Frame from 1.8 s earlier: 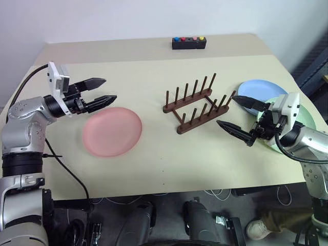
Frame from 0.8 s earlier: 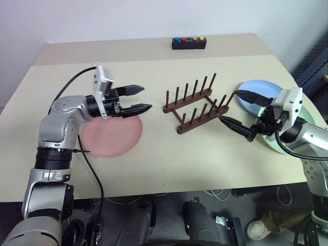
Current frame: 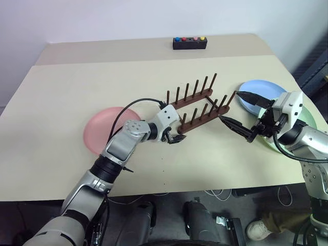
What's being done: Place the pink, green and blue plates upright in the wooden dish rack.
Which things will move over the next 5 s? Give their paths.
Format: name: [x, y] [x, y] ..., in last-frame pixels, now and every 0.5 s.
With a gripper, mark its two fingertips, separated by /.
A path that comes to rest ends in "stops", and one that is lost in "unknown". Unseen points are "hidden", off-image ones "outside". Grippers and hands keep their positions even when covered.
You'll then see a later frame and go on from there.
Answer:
left gripper: [176, 118]/[187, 136] [178, 119]/[188, 136] [182, 128]/[187, 132] [171, 125]/[174, 130] [168, 124]/[170, 132] [171, 124]/[174, 131] [174, 120]/[178, 133] [162, 110]/[167, 127] [149, 105]/[151, 111] [175, 137]/[176, 139] [180, 133]/[182, 135]
right gripper: [236, 92]/[218, 116] [240, 94]/[222, 117] [240, 94]/[222, 117] [241, 94]/[223, 117] [242, 93]/[224, 117] [243, 93]/[224, 116] [243, 93]/[224, 116] [241, 95]/[223, 118] [231, 111]/[225, 119] [225, 135]/[223, 137] [222, 130]/[220, 131]

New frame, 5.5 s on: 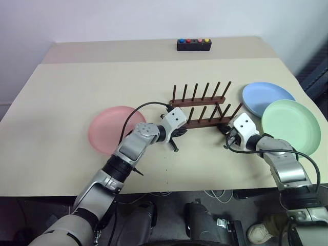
brown wooden dish rack: [204, 107] [200, 97] [197, 93] stops
pink plate: [113, 131] [113, 131] [113, 131] [113, 131] [113, 131] [113, 131] [113, 131] [113, 131] [113, 131] [117, 131] [120, 118]
left gripper: [186, 129]/[188, 131] [179, 118]/[181, 119] [177, 112]/[178, 114] [174, 111]/[175, 113] [148, 97]/[154, 103] [95, 74]/[107, 85] [97, 95]/[97, 102] [99, 116]/[88, 120] [99, 126]/[84, 130] [100, 130]/[90, 132] [98, 117]/[94, 119]
right gripper: [219, 124]/[217, 126] [214, 113]/[212, 115] [212, 109]/[210, 110] [216, 107]/[214, 109] [225, 99]/[220, 108] [228, 92]/[221, 115] [220, 98]/[214, 123] [213, 105]/[207, 131] [211, 107]/[205, 132] stops

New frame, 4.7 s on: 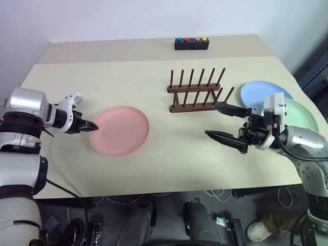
pink plate: [119, 131] [120, 110] [135, 61] [169, 40] [191, 40] [200, 40] [206, 38] [210, 36] [217, 34] [252, 27] [249, 31]
left gripper: [99, 128]/[94, 130] [98, 110]/[94, 111] [111, 71]/[108, 74] [143, 61]/[141, 65] [162, 60]/[161, 64] [169, 61]/[169, 65] [173, 59]/[172, 63] [176, 57]/[176, 61] [178, 60]/[172, 63] [150, 80]/[140, 74] [145, 93]/[136, 83]
right gripper: [212, 107]/[204, 131] [212, 106]/[204, 131] [223, 88]/[215, 114] [235, 81]/[217, 106] [216, 64]/[199, 100] [204, 71]/[197, 94] [198, 72]/[195, 85] [194, 72]/[194, 77] [199, 70]/[199, 75] [226, 50]/[225, 54] [237, 40]/[238, 43]

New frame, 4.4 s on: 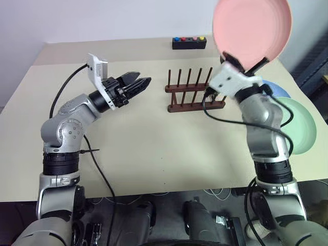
pink plate: [253, 27] [249, 30] [246, 33] [241, 42] [238, 45] [236, 49] [231, 64] [226, 71] stops
left gripper: [151, 78]/[140, 73] [146, 91]/[137, 81] [140, 103]/[134, 90] [139, 106]/[133, 91] [140, 103]/[134, 89] [142, 101]/[136, 87] [142, 101]/[136, 86] [142, 101]/[136, 86] [145, 102]/[139, 86] [159, 116]/[154, 99] [163, 119]/[157, 99]
right gripper: [223, 52]/[222, 56] [235, 42]/[235, 45] [246, 33]/[248, 34] [247, 36]/[249, 37] [245, 39]/[247, 40] [242, 43]/[245, 44] [235, 59]/[238, 60] [231, 61]/[234, 61] [249, 57]/[261, 55] [254, 86]/[276, 76] [255, 99]/[279, 88]

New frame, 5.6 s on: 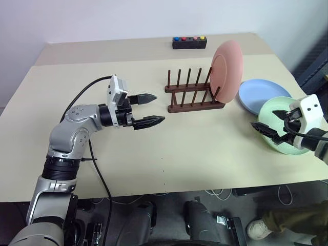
green plate: [287, 126] [287, 125] [287, 124] [287, 118] [295, 86] [315, 19] [244, 0] [212, 27] [207, 39] [206, 49] [204, 61]
left gripper: [166, 117]/[157, 97] [166, 117]/[158, 95] [166, 117]/[158, 95] [166, 118]/[158, 96] [165, 114]/[157, 93] [163, 106]/[153, 85] [156, 107]/[145, 87] stops
right gripper: [251, 123]/[272, 111] [251, 131]/[272, 121] [256, 133]/[270, 127] [263, 128]/[268, 126] [275, 91]/[281, 89] [300, 6]/[311, 4] [274, 0]/[278, 0] [228, 13]/[231, 13] [217, 36]/[220, 36] [213, 48]/[216, 48] [210, 59]/[213, 59]

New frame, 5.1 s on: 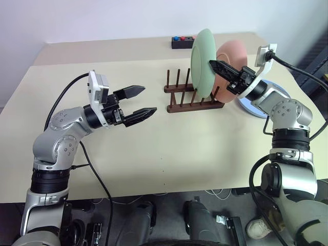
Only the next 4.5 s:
green plate: [203, 63] [203, 67] [204, 72] [204, 75] [202, 73] stops
blue plate: [265, 99] [265, 99] [265, 99] [265, 99] [265, 99] [265, 99] [265, 99] [265, 99] [269, 97] [277, 92]
left gripper: [157, 108]/[146, 88] [157, 108]/[146, 88] [157, 108]/[146, 88] [157, 109]/[146, 89] [158, 109]/[146, 89] [159, 111]/[147, 90] [166, 119]/[156, 98] [181, 127]/[170, 106] [190, 130]/[178, 109] [193, 129]/[180, 108]
right gripper: [209, 61]/[212, 61] [206, 62]/[213, 58] [203, 64]/[214, 55] [201, 64]/[215, 51] [208, 57]/[224, 43] [236, 47]/[253, 36] [248, 94]/[268, 79] [246, 108]/[264, 95] [249, 111]/[261, 102] [259, 98]/[263, 96]

